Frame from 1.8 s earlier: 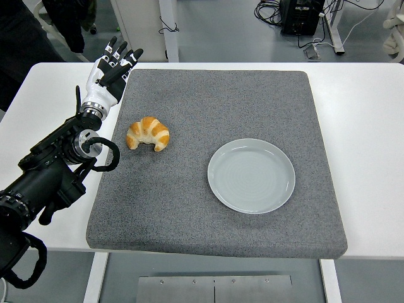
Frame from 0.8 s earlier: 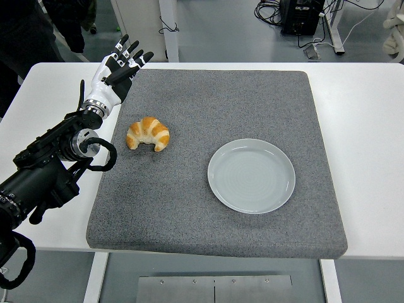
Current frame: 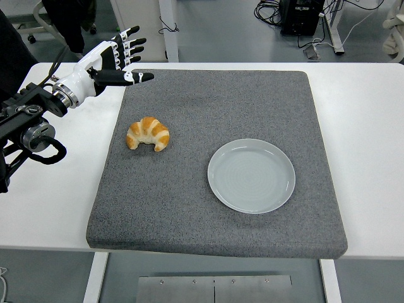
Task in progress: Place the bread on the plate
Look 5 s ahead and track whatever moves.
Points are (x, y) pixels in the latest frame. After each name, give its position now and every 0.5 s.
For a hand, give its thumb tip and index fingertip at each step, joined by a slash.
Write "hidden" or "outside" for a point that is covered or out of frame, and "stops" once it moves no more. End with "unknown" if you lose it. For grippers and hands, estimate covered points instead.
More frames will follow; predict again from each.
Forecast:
croissant bread: (148, 133) (148, 133) (148, 133) (148, 133) (148, 133) (148, 133) (148, 133) (148, 133) (150, 131) (152, 120) (151, 83)
white and black robot hand: (153, 76)/(138, 28) (143, 109)/(144, 55) (137, 131)/(147, 76) (136, 141)/(149, 87) (139, 145)/(154, 92) (142, 147)/(159, 95) (144, 146)/(160, 95) (147, 146)/(163, 100) (150, 143)/(166, 109) (152, 131)/(166, 108) (151, 95)/(165, 70)

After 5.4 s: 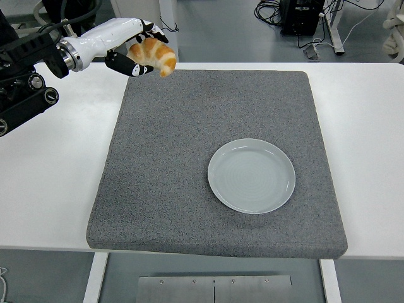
croissant bread: (152, 56) (188, 47) (230, 43) (265, 58) (278, 90) (281, 123) (276, 143) (260, 160) (253, 170) (251, 172) (251, 172)
white and black robot hand: (153, 69)/(168, 42) (188, 60)/(205, 32) (229, 57)/(251, 28) (262, 71)/(287, 44) (276, 101)/(302, 78) (279, 133)/(307, 114) (273, 152)/(301, 135) (257, 168)/(284, 151) (251, 178)/(277, 161) (247, 184)/(280, 157) (244, 189)/(288, 146)

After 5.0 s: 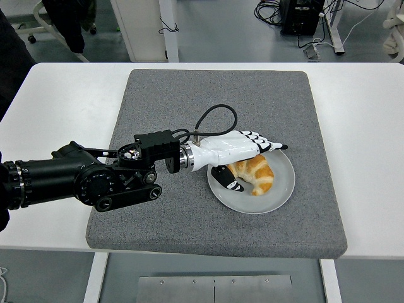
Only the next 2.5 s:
white and black robot hand: (243, 189)/(287, 147) (254, 152)/(285, 93) (256, 95)/(265, 26) (229, 46)/(207, 0) (192, 31)/(160, 0) (164, 31)/(126, 5)

